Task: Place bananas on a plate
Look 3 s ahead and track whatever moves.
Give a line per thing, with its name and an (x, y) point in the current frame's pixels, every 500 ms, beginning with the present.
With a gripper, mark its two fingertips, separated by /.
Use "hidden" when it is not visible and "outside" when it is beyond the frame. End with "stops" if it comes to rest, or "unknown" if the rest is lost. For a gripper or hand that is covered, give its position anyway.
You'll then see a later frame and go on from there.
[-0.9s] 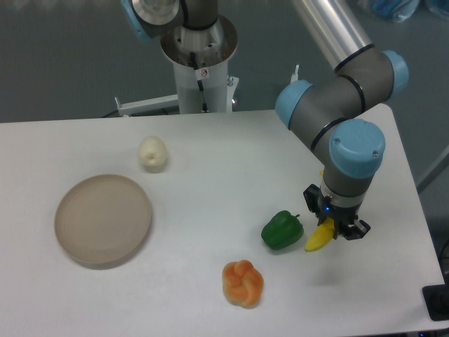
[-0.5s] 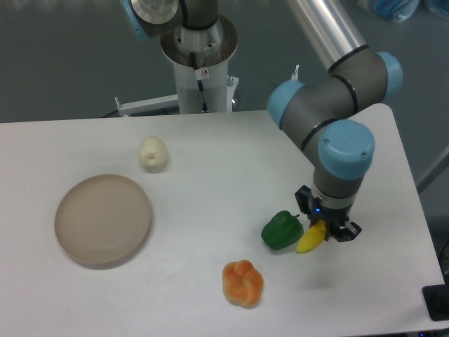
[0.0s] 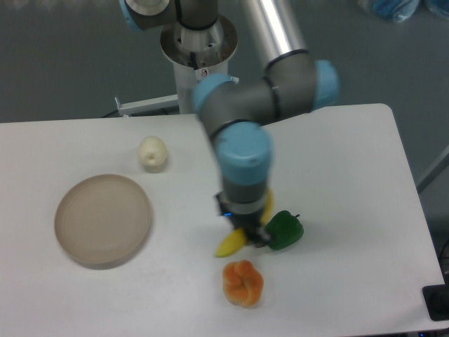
yellow banana: (251, 224) (152, 220) (125, 218) (120, 224) (118, 227) stops
gripper: (245, 237)/(240, 232) (148, 237)/(142, 231) (118, 234)/(112, 228) (123, 238)/(106, 220) (133, 249)/(107, 222) (261, 254)/(226, 231) (323, 245)/(290, 219)

